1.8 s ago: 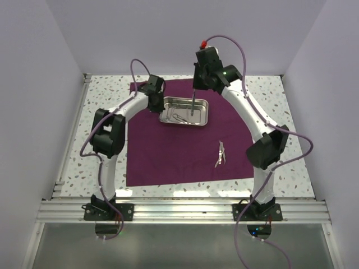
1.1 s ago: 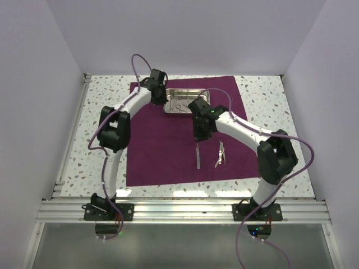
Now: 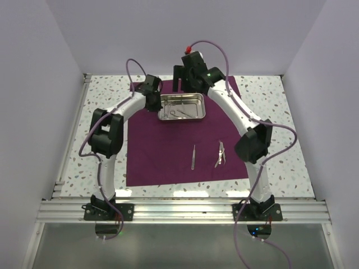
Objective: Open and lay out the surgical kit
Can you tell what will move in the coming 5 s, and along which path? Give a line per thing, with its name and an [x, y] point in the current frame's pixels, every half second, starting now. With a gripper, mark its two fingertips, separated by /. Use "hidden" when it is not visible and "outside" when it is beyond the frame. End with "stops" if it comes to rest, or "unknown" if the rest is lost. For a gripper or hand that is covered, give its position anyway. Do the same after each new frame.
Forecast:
steel instrument tray: [181, 107] [181, 111] [180, 114] [181, 115] [181, 115] [182, 115] [184, 114] [188, 107] [189, 103] [189, 102] [186, 108]
slim steel scalpel handle: [185, 113] [184, 117] [184, 120] [185, 120] [186, 120] [192, 119] [191, 108] [199, 140] [195, 156] [194, 162] [194, 162]
slim steel scalpel handle: [198, 108] [198, 113] [198, 117] [198, 117] [198, 117] [199, 118] [200, 119] hidden [206, 104] hidden [203, 110]
steel surgical scissors: [167, 109] [166, 112] [166, 115] [166, 115] [166, 116] [167, 116] [169, 114] [173, 106] [174, 103] [174, 103] [171, 109]
thin ring-handled forceps: [179, 103] [178, 107] [178, 110] [178, 110] [179, 111] [179, 111] [181, 110] [186, 103] [187, 99] hidden [184, 104]
thin ring-handled forceps: [178, 115] [177, 119] [177, 122] [177, 123] [177, 123] [178, 124] [179, 123] [183, 115] [184, 111] hidden [181, 116]
robot's left gripper: [158, 111]/[159, 111] [157, 115]/[157, 115] [157, 117]/[158, 117] [157, 118]/[158, 118] [158, 118]/[158, 118] [159, 118]/[159, 118] [160, 116]/[161, 116] [166, 108]/[166, 108] [167, 104]/[167, 104] [166, 106]/[166, 106] [163, 111]/[163, 111]
robot's right gripper: [175, 89]/[192, 90] [181, 112]/[191, 112] [180, 109]/[189, 109] [184, 109]/[187, 109] [184, 109]/[184, 109] [190, 103]/[190, 103] [192, 90]/[192, 90] [198, 132]/[198, 132] [194, 149]/[194, 149] [180, 118]/[189, 117] [201, 109]/[204, 109]

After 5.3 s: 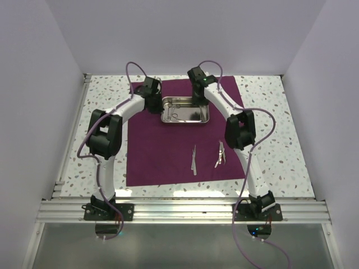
steel instrument tray: [185, 110] [184, 112] [184, 112] [185, 112] [187, 106] [187, 105] [187, 112] [187, 114] [186, 113] [187, 110] [188, 103]
slim steel scalpel handle: [201, 112] [200, 114] [198, 115] [195, 114] [188, 108] [187, 108] [187, 114] [188, 116] [189, 116] [191, 121] [194, 131]
steel surgical scissors: [171, 111] [169, 113] [169, 113] [170, 112] [173, 106] [172, 106] [172, 113] [172, 115] [171, 115] [172, 111] [173, 103]
thin ring-handled forceps: [180, 119] [180, 121] [180, 121] [180, 120] [182, 114] [182, 114] [182, 121] [181, 123] [181, 122] [181, 119] [183, 112]
robot's left gripper: [162, 113]/[162, 113] [161, 115]/[161, 115] [161, 115]/[161, 115] [162, 114]/[162, 114] [165, 105]/[166, 105] [164, 110]/[164, 109] [164, 117]/[165, 117] [164, 118]/[165, 118] [163, 118]/[164, 118] [163, 116]/[163, 116] [166, 105]/[166, 105]
robot's right gripper: [198, 105]/[203, 105] [197, 107]/[202, 107] [199, 107]/[199, 107] [197, 102]/[197, 102] [202, 86]/[202, 86] [188, 102]/[195, 103] [192, 109]/[198, 109] [196, 109]/[196, 109] [194, 108]/[194, 108] [190, 99]/[190, 99] [194, 102]/[194, 102]

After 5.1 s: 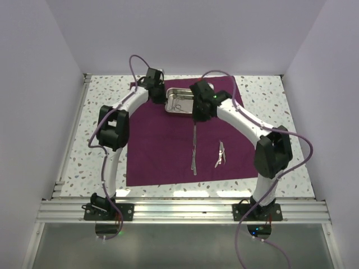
slim steel scalpel handle: [195, 134] [196, 153] [195, 160] stops
robot's left gripper: [166, 103]/[166, 103] [165, 102]/[165, 102] [156, 99]/[166, 98] [174, 94]/[182, 94] [171, 103]/[179, 103] [168, 101]/[173, 101] [171, 103]/[172, 103] [172, 101]/[172, 101] [171, 95]/[173, 95] [168, 112]/[172, 112] [173, 107]/[175, 107]
robot's right gripper: [196, 120]/[196, 120] [191, 146]/[197, 145] [185, 123]/[198, 123] [198, 126]/[212, 126] [202, 128]/[215, 128] [198, 126]/[211, 126] [200, 126]/[211, 126] [200, 126]/[211, 126] [200, 126]/[211, 126] [201, 128]/[212, 128] [202, 129]/[214, 129]

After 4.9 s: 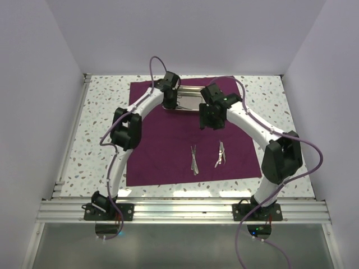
steel surgical scissors: [173, 101] [181, 99] [184, 99] [184, 99] [183, 100] [182, 101] stops
thin ring-handled forceps: [182, 107] [187, 105] stops
robot's left gripper: [172, 109]/[174, 109] [176, 96]/[178, 96] [174, 95]/[181, 94] [175, 97]/[175, 97] [174, 100]/[174, 100] [171, 101]/[171, 101] [174, 86]/[174, 86] [172, 89]/[178, 90] [179, 101]/[183, 104] [181, 87]/[184, 90] [194, 97]/[197, 100]
robot's right gripper: [202, 128]/[214, 129] [202, 130]/[213, 130] [202, 132]/[212, 132] [201, 132]/[212, 132] [200, 130]/[210, 130] [201, 130]/[211, 130] [202, 130]/[212, 130] [202, 131]/[213, 131] [208, 140]/[218, 140] [209, 145]/[219, 145] [217, 157]/[227, 157]

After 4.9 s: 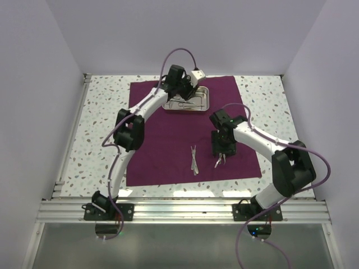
steel surgical scissors: [179, 101] [179, 102] [178, 102] [175, 103] [175, 104] [175, 103] [165, 94] [159, 140] [161, 152] [163, 159] [166, 165]
thin ring-handled forceps: [188, 106] [190, 104] [189, 101] [184, 98] [182, 99] stops
robot's left gripper: [192, 92]/[195, 96] [188, 102]/[191, 105] [184, 96]/[188, 102] [176, 96]/[180, 99] [181, 101]/[181, 101] [178, 100]/[178, 100] [168, 81]/[168, 81] [162, 133]/[162, 133] [157, 160]/[160, 160] [158, 141]/[177, 142] [141, 104]/[161, 103]
robot's right gripper: [216, 156]/[226, 156] [219, 160]/[229, 160] [218, 160]/[229, 160] [215, 156]/[225, 157] [210, 152]/[220, 153] [207, 149]/[217, 149] [204, 140]/[214, 141] [199, 108]/[208, 109] [203, 111]/[213, 113] [193, 94]/[203, 97] [185, 98]/[194, 101]

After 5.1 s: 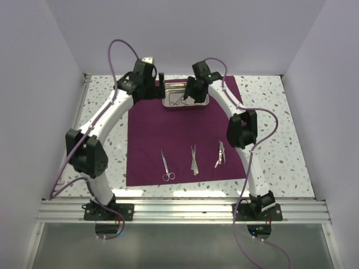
steel instrument tray: [186, 95] [187, 97] [187, 99] [187, 99] [187, 99] [188, 99] [188, 104] [188, 108] [186, 108] stops
thin ring-handled forceps: [178, 100] [179, 102] [179, 103] [179, 103] [179, 103] [178, 102] [179, 106] [179, 110] [178, 111] [171, 106] [164, 103]
thin ring-handled forceps: [182, 99] [183, 102] [183, 103] [183, 103] [183, 103] [187, 106] [189, 111] [190, 116] stops
robot's left gripper: [143, 96]/[162, 95] [169, 90]/[183, 90] [176, 94]/[190, 95] [174, 94]/[189, 95] [174, 90]/[189, 91] [181, 93]/[196, 96] [179, 97]/[191, 101] [186, 102]/[187, 102] [185, 102]/[185, 102] [181, 88]/[181, 88] [162, 103]/[162, 103]
robot's right gripper: [185, 99]/[194, 102] [193, 105]/[203, 107] [207, 85]/[219, 87] [212, 103]/[222, 105] [207, 103]/[216, 106] [208, 110]/[208, 111] [209, 118]/[209, 118] [209, 120]/[209, 120] [207, 119]/[208, 119] [207, 118]/[208, 118] [207, 112]/[207, 112]

